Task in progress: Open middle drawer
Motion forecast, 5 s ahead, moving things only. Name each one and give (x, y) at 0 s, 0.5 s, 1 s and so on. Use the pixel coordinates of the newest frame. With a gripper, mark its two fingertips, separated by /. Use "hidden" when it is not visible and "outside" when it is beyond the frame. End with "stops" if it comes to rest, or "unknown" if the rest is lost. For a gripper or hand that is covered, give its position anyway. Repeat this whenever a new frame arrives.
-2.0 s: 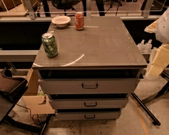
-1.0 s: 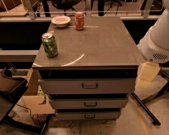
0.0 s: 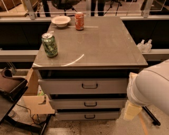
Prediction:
robot gripper: (131, 74)/(126, 119) (127, 75)/(123, 120) (118, 80)/(115, 124) (111, 86)/(109, 128) (104, 92)/(103, 132) (98, 97)/(98, 134) (95, 98)/(95, 134) (95, 99)/(95, 134) (94, 100)/(95, 134) (93, 101)/(95, 134) (92, 101)/(93, 134)

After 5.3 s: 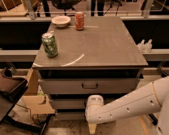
gray drawer with black handle: (89, 102) (89, 102) (89, 102) (89, 102) (89, 102) (89, 102) (89, 102) (89, 103) (89, 105) stops
robot gripper: (91, 102)/(92, 133) (91, 101)/(91, 132) (91, 101)/(92, 132) (92, 101)/(93, 132) (93, 101)/(94, 131) (91, 101)/(92, 130) (90, 102)/(91, 126) (90, 105)/(90, 120) (90, 110)/(90, 114) (91, 111)/(91, 115) (91, 112)/(91, 115)

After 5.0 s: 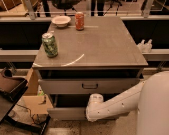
robot gripper: (91, 112)/(91, 115) (91, 115)/(92, 118) (92, 118)/(92, 121) (92, 117)/(92, 120) (92, 117)/(93, 120) (97, 112)/(97, 115) (101, 108)/(101, 111) (101, 106)/(102, 109) (101, 104)/(102, 108) (103, 105)/(103, 108) (104, 106)/(104, 109)

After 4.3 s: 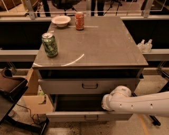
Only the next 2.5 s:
gray drawer with black handle: (90, 108) (90, 108) (90, 110) (90, 113) (90, 115) (90, 119)
robot gripper: (102, 104)/(102, 107) (103, 106)/(103, 109) (104, 110)/(105, 113) (106, 115)/(106, 118) (106, 122)/(106, 125) (106, 129)/(106, 132)

